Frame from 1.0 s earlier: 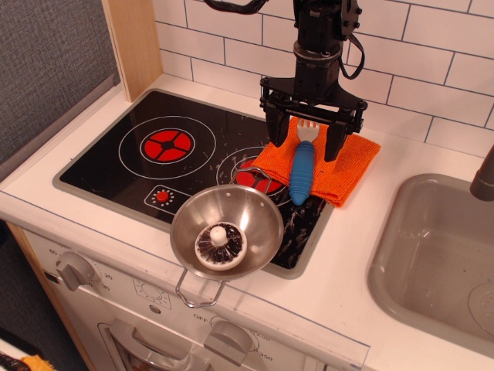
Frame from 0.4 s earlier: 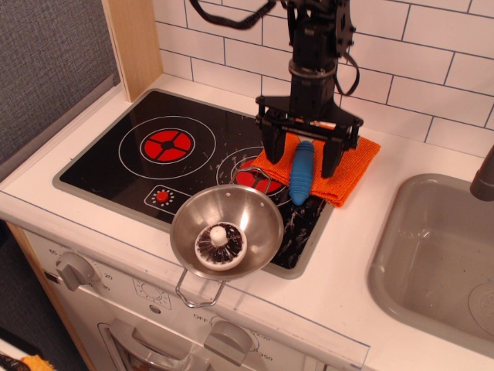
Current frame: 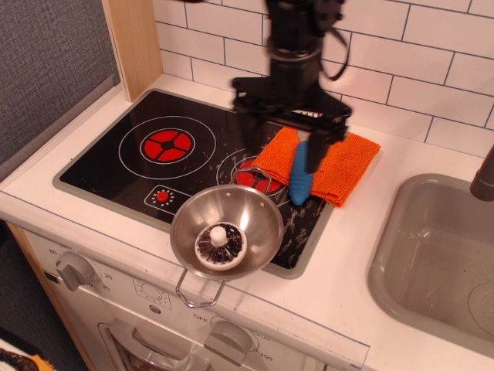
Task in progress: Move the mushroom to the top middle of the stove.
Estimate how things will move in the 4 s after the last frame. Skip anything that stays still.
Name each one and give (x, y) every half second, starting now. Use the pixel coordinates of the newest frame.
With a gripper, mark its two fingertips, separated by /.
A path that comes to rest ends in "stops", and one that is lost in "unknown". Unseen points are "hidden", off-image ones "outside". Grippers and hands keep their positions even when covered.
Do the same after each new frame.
white and black toy mushroom: (221, 246) (221, 246) (215, 243) (213, 228) (210, 156) (210, 146) (219, 131) (227, 132) (228, 132)
black robot gripper: (254, 156)/(312, 172) (194, 228)/(253, 250) (183, 246)/(235, 265) (182, 229)/(233, 248) (181, 158)/(232, 172) (186, 149)/(232, 159) (196, 139)/(243, 148) (200, 140)/(249, 155) (205, 141)/(255, 160)

